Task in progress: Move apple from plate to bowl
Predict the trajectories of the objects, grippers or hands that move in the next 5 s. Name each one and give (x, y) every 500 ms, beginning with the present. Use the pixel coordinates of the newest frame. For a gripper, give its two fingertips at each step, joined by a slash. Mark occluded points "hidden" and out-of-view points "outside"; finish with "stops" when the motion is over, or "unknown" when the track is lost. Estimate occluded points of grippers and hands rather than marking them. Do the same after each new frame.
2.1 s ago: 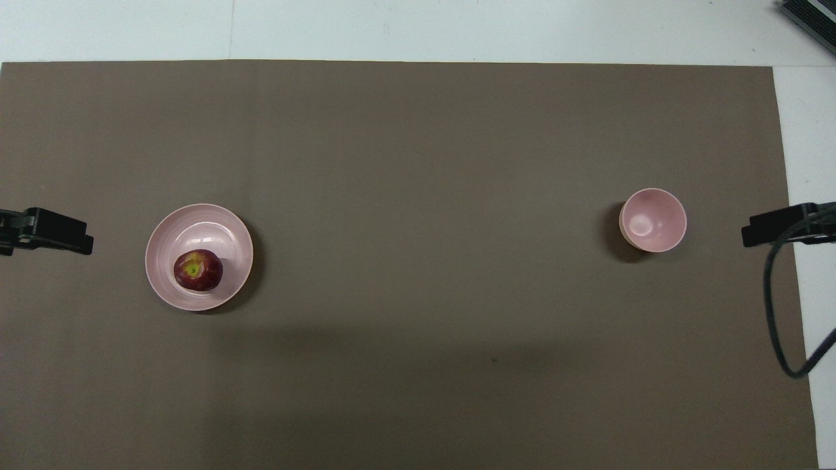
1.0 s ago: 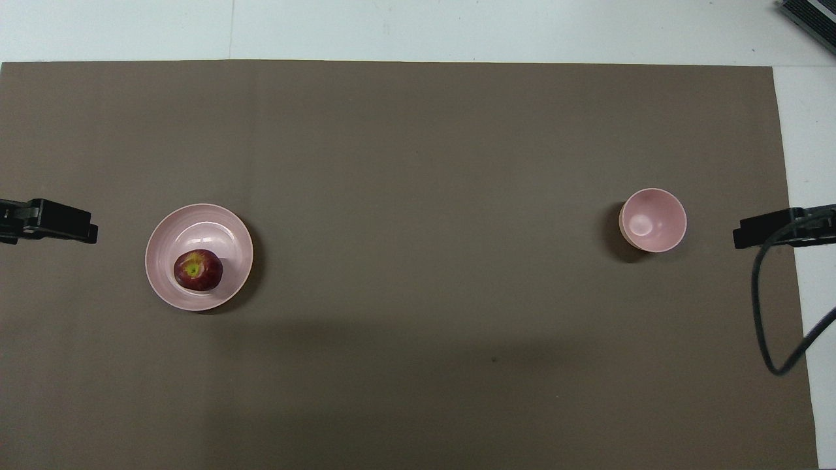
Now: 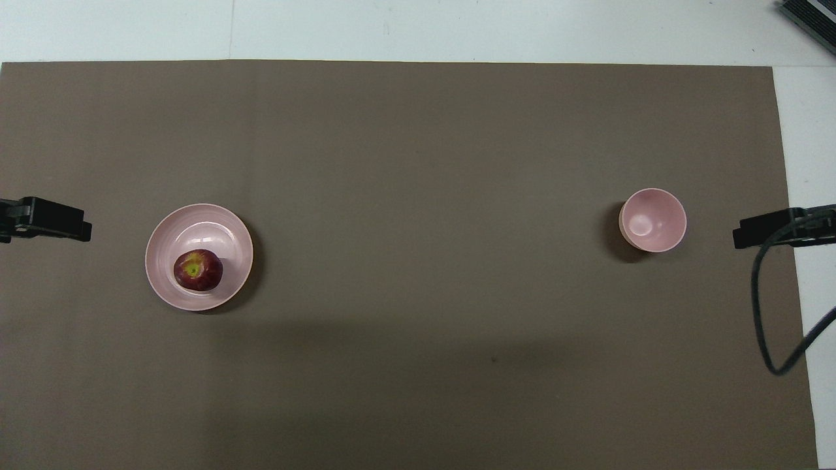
dark red apple: (197, 270) (197, 270) (197, 270) (197, 270) (197, 270) (197, 270) (192, 270) (184, 262) (197, 252) (243, 259) (287, 261)
robot's left gripper: (94, 239)/(22, 241) (129, 246)/(64, 248) (163, 247)/(105, 247) (198, 256)/(146, 255) (223, 272)/(175, 270) (222, 271)/(174, 269) (211, 271)/(173, 267) (203, 259)/(164, 258) (223, 243)/(184, 255) (258, 243)/(222, 269) (308, 238)/(279, 278)
robot's right gripper: (817, 237)/(738, 239) (817, 237)/(738, 239) (817, 237)/(738, 239) (817, 237)/(738, 239) (817, 237)/(738, 239) (811, 237)/(732, 240) (810, 237)/(731, 241) (808, 237)/(730, 241) (815, 238)/(737, 240) (818, 238)/(740, 240) outside/(758, 255)

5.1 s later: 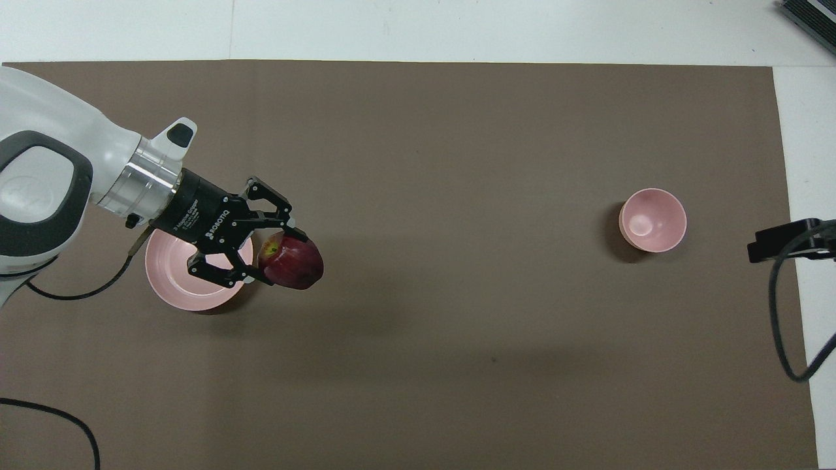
dark red apple: (291, 261) (350, 245) (398, 242) (459, 262) (490, 287) (503, 293) (512, 294) (518, 296) (524, 299) (534, 295) (552, 290)
robot's left gripper: (315, 236)/(286, 278) (367, 210)/(347, 263) (414, 208)/(397, 264) (455, 231)/(438, 289) (495, 257)/(479, 318) (499, 255)/(486, 318) (512, 259)/(500, 323) (520, 264)/(508, 328) (521, 265)/(509, 329) (521, 260)/(508, 334) (502, 261)/(485, 336)
robot's right gripper: outside/(760, 256) (740, 269)/(683, 283) (631, 314)/(597, 325) (584, 305)/(563, 304) (533, 298)/(511, 288) (528, 301)/(507, 291) (523, 300)/(500, 289) (523, 300)/(501, 288) (521, 301)/(500, 288) (523, 301)/(502, 286) (561, 291)/(537, 275)

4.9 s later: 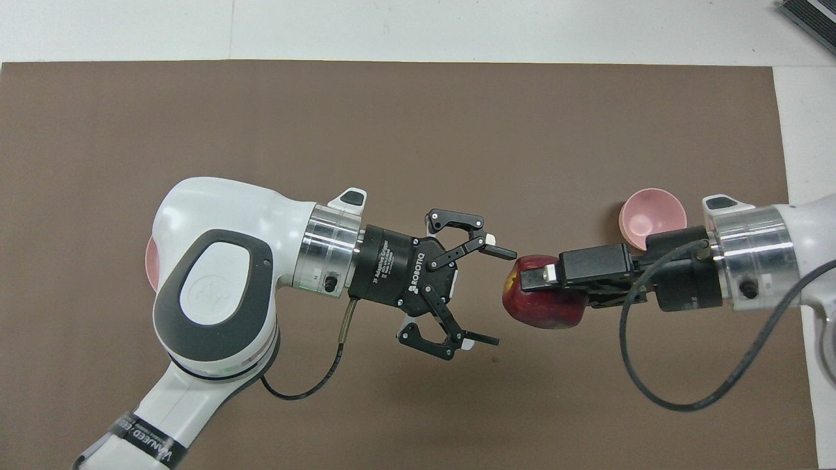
dark red apple: (545, 291) (584, 283) (617, 247) hidden hidden hidden hidden hidden hidden hidden hidden
robot's left gripper: (510, 258)/(494, 336) (457, 257)/(433, 324) (413, 253)/(381, 309) (358, 248)/(314, 285) (283, 233)/(229, 250) (228, 226)/(170, 227) (152, 219)/(89, 219) (109, 221)/(40, 222) (108, 222)/(38, 223) (84, 231)/(13, 235) (77, 242)/(4, 245)
robot's right gripper: (546, 294)/(523, 278) (613, 275)/(576, 265) (634, 242)/(592, 240) (672, 219)/(625, 230) (681, 213)/(636, 230) (681, 207)/(637, 225) (682, 207)/(639, 224) (684, 209)/(641, 226) (680, 212)/(638, 228) stops

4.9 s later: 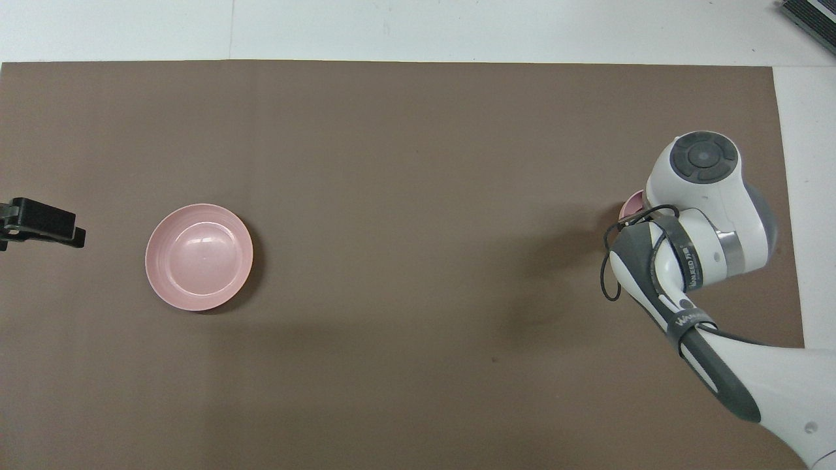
robot's right gripper: (678, 216)/(636, 232) (681, 215)/(634, 233) (680, 209)/(631, 223) (707, 212)/(649, 220) (765, 234)/(698, 238) (815, 245)/(739, 249) (825, 253)/(749, 256) (830, 251)/(755, 259) (832, 256)/(756, 264) stops

